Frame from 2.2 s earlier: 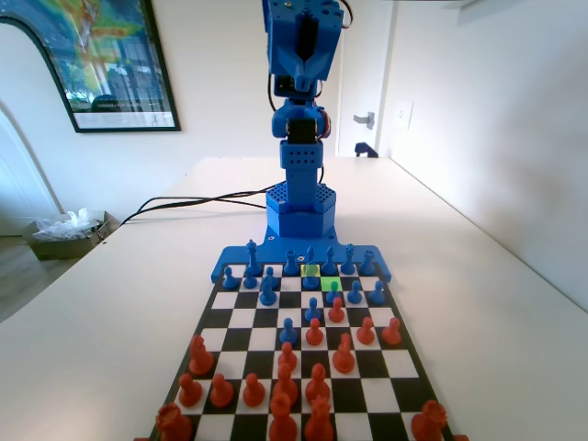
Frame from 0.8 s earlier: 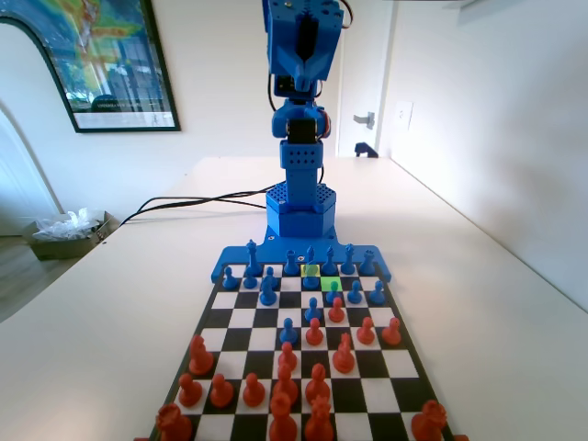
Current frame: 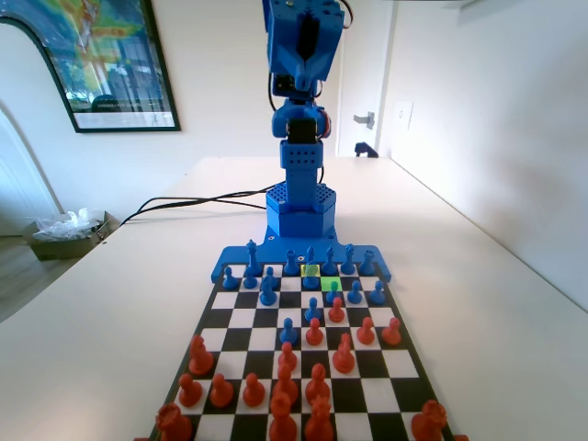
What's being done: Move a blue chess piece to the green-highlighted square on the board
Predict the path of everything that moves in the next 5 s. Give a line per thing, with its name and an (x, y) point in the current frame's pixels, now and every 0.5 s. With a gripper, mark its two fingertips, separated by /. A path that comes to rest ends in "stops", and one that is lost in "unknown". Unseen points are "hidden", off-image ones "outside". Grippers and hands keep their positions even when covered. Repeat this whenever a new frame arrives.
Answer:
gripper: (297, 110)/(297, 110) (313, 85)/(313, 85) (318, 131)/(318, 131) (326, 229)/(326, 229) (329, 253)/(329, 253) (318, 248)/(318, 248) (309, 252)/(309, 252) (304, 257)/(306, 253) (306, 264)/(307, 260) (307, 268)/(309, 263) (311, 271)/(312, 267)

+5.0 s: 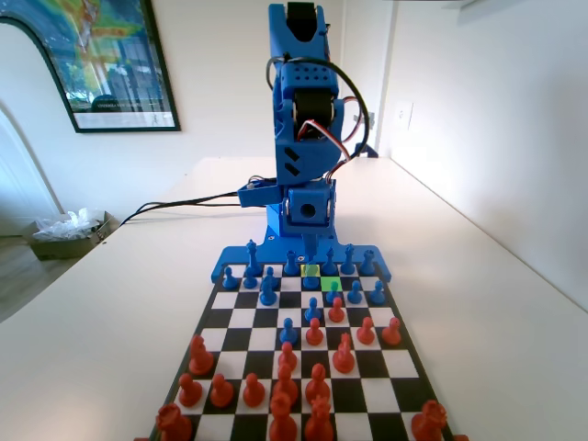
blue chess bishop: (311, 262) (311, 262) (311, 262) (311, 258) (315, 255) (322, 254) (328, 253) (338, 262) (336, 272) (331, 274) (331, 274)
gripper: (311, 271)/(312, 267) (311, 275)/(312, 270) (311, 276)/(311, 273) (311, 270)/(311, 268) (317, 255)/(317, 253) (323, 254)/(323, 253) (327, 261)/(327, 259) (338, 279)/(339, 277) (333, 287)/(334, 285) stops

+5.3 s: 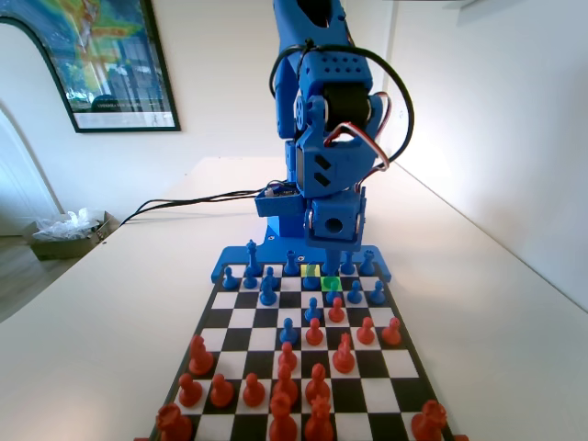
gripper: (332, 283)/(332, 277) (338, 254)/(338, 254) (348, 196)/(348, 196) (344, 144)/(344, 144) (334, 134)/(334, 134) (328, 126)/(328, 126) (311, 125)/(312, 125) (298, 118)/(298, 118) stops

